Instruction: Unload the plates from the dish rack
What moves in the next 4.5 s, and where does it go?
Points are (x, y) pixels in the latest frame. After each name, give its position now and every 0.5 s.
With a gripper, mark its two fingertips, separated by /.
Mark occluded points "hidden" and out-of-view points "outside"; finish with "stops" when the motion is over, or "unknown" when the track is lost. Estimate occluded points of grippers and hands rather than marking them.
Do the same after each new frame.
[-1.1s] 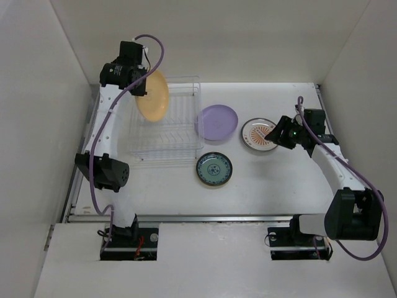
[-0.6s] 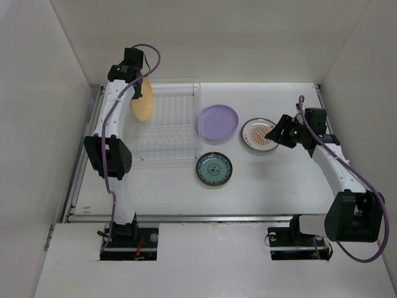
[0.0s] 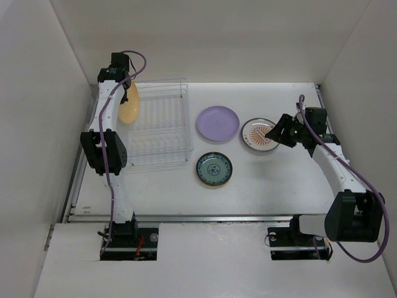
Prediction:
yellow plate: (128, 102) (144, 91) (204, 92) (219, 118) (218, 122) stops
white wire dish rack: (155, 124) (155, 124) (155, 124) (155, 124) (154, 124) (147, 124) (140, 126) stops
robot's left gripper: (111, 104)/(113, 104) (125, 90)/(127, 91) (200, 97)/(202, 98) (200, 113)/(207, 115) (187, 111)/(207, 118) (169, 118)/(185, 126) (167, 129)/(176, 133) (140, 102)/(165, 109) (73, 127)/(100, 122) (71, 134)/(99, 127)
robot's right gripper: (266, 135)/(274, 139) (266, 135)/(274, 139) (265, 136)/(273, 139) (266, 135)/(274, 139) (267, 136)/(275, 139) (268, 134)/(277, 137) (270, 136)/(279, 139) (274, 136)/(292, 141) (307, 134)/(329, 143) (309, 136)/(331, 147)

